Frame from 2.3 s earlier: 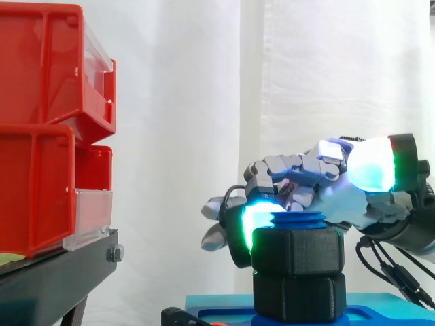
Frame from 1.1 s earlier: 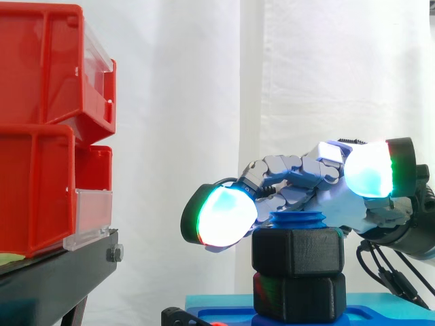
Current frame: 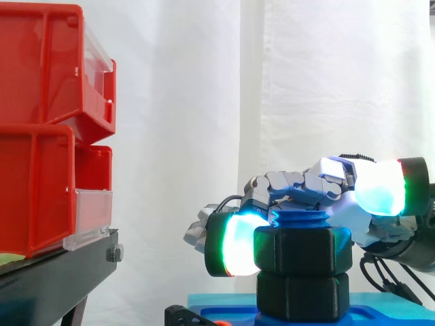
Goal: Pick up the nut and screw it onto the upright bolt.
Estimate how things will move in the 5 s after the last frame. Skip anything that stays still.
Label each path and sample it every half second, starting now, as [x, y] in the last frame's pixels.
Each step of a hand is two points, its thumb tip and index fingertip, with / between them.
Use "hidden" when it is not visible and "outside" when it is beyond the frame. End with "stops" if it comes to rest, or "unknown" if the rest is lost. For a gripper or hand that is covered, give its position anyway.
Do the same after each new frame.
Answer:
robot hand with glowing fingertips: [359, 189]/[239, 268] [360, 185]/[250, 265] [361, 181]/[247, 261] [363, 174]/[216, 238] [361, 198]/[213, 256] [359, 221]/[209, 274] [361, 229]/[221, 282] [359, 222]/[230, 282] [355, 224]/[236, 284] [352, 228]/[242, 287] [349, 203]/[236, 268]

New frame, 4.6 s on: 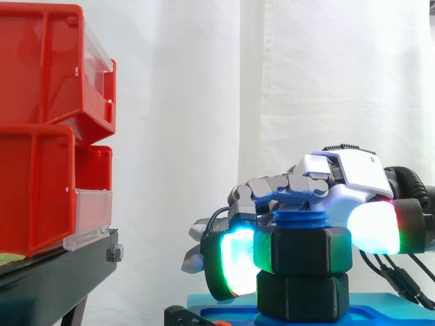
robot hand with glowing fingertips: [351, 229]/[243, 287] [349, 196]/[234, 263] [365, 97]/[233, 160] [391, 32]/[281, 79] [425, 3]/[333, 46] [434, 11]/[357, 88] [434, 17]/[361, 110] [434, 17]/[365, 110] stops

